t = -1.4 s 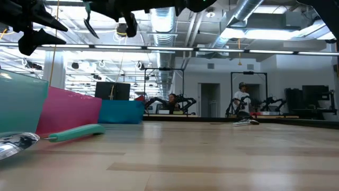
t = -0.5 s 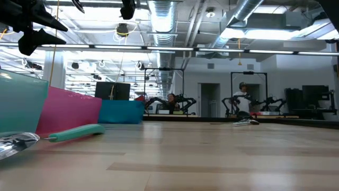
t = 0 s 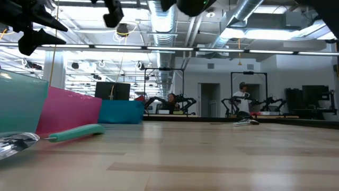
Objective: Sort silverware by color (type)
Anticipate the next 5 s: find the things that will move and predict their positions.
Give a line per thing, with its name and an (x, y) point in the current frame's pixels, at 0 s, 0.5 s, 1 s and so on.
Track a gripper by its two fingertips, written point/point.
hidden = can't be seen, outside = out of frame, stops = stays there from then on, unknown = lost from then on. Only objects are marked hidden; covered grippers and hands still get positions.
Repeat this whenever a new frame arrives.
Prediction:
green-handled metal utensil: (48, 2) (33, 2) (18, 2) (12, 2) hidden hidden hidden hidden hidden hidden hidden

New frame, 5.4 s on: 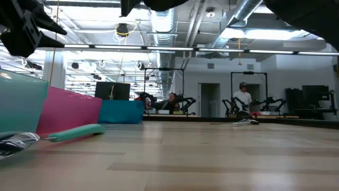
robot's right gripper: outside outside outside outside outside outside outside outside outside outside outside/(83, 11)

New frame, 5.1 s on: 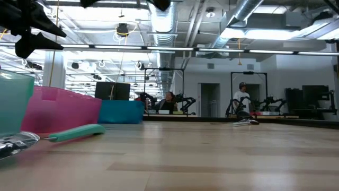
green-handled spoon: (45, 138) (45, 138) (45, 138) (45, 138) (45, 138) (45, 138) (45, 138) (45, 138) (45, 138) (57, 137) (70, 136)
robot's right gripper: outside/(82, 8) (62, 9)/(87, 27) (78, 26)/(94, 39) (79, 26)/(89, 38) (113, 55)/(112, 58) (120, 62)/(108, 62) (105, 88)/(87, 83) (90, 123)/(69, 113) (85, 145)/(65, 135) (91, 147)/(83, 144) (109, 152)/(104, 151)

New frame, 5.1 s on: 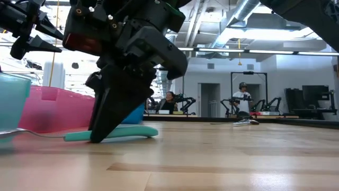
green-handled spoon: (73, 136) (93, 135) (114, 135) (125, 134) (131, 133) (138, 120) (117, 107) (108, 100) (94, 80) (70, 54) (54, 37)
robot's right gripper: (114, 153)/(109, 152) (140, 158)/(137, 157) (161, 159)/(159, 159) (162, 157)/(162, 156) (160, 151)/(160, 150) (152, 124)/(152, 122) (135, 114)/(136, 113) (115, 108)/(117, 107) (105, 84)/(108, 84) (74, 59)/(78, 60) (59, 44)/(63, 46)

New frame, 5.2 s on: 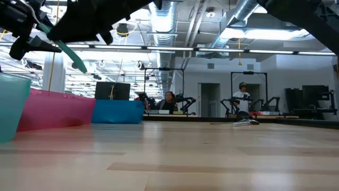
green-handled spoon: (50, 32) (34, 2) hidden hidden hidden hidden hidden hidden hidden hidden hidden
robot's right gripper: (51, 38)/(55, 41) outside outside outside outside outside outside outside outside outside outside

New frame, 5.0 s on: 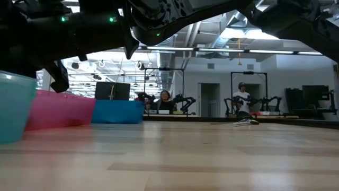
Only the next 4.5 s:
robot's right gripper: outside outside outside outside outside outside outside outside/(1, 20) (111, 56)/(118, 62) (187, 62)/(192, 63)

